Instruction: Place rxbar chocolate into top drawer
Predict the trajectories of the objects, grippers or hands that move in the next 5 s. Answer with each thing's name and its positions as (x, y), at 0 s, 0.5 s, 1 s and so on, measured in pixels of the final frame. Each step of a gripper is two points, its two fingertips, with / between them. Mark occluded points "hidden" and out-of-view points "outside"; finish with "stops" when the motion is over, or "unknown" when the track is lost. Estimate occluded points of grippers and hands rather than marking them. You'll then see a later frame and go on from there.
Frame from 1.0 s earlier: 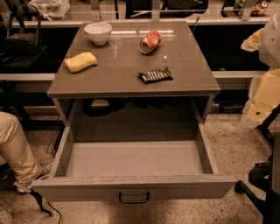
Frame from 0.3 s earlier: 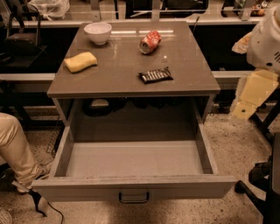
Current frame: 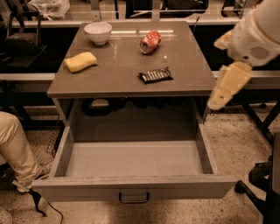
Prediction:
black rxbar chocolate bar: (156, 75) (156, 75) (156, 75) (156, 75) (156, 75) (156, 75) (156, 75) (154, 78) (154, 79) (172, 74) (190, 74)
robot gripper: (213, 108)/(215, 45) (189, 92)/(192, 43) (170, 83)/(173, 44) (158, 82)/(164, 45) (150, 85)/(158, 50) (150, 87)/(157, 56) (151, 87)/(155, 65) (151, 85)/(153, 71) (151, 83)/(153, 72) (170, 80)/(171, 67) (188, 82)/(190, 66)

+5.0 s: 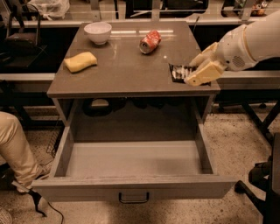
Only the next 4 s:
black rxbar chocolate bar: (190, 74) (173, 96) (157, 116) (158, 118) (158, 127) (158, 137) (156, 141) stops
robot gripper: (188, 82)/(190, 66) (173, 104)/(174, 88) (155, 122)/(157, 110) (156, 124)/(158, 111) (156, 132)/(158, 121) (154, 141)/(157, 131) (151, 145)/(154, 135) stops

